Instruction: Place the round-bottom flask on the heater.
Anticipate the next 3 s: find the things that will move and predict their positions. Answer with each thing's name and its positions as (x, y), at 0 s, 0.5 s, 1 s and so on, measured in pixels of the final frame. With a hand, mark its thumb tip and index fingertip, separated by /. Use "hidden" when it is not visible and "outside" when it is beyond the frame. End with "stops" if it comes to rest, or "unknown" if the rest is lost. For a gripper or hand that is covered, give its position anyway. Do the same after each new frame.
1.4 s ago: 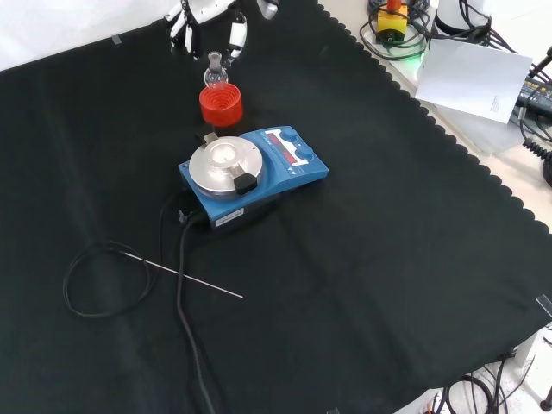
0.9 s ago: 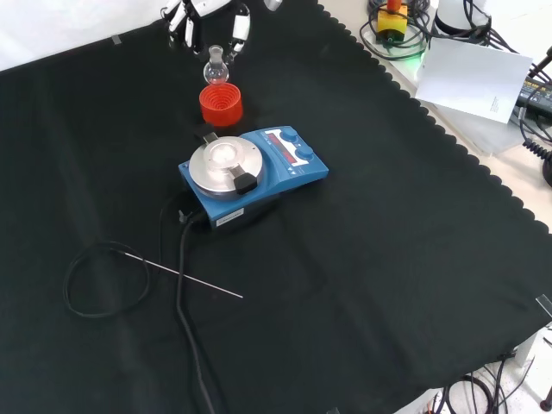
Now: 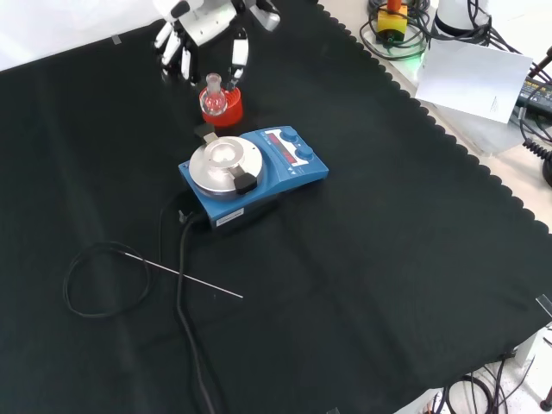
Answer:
glass round-bottom flask: (213, 97) (215, 118) (217, 131) (219, 139) (220, 147) stops
white five-fingered robot hand: (228, 89)/(195, 84) (228, 109)/(197, 105) (230, 121)/(198, 119) (231, 128)/(199, 127) (233, 135)/(201, 135) (232, 136)/(197, 135) (234, 133)/(193, 132)

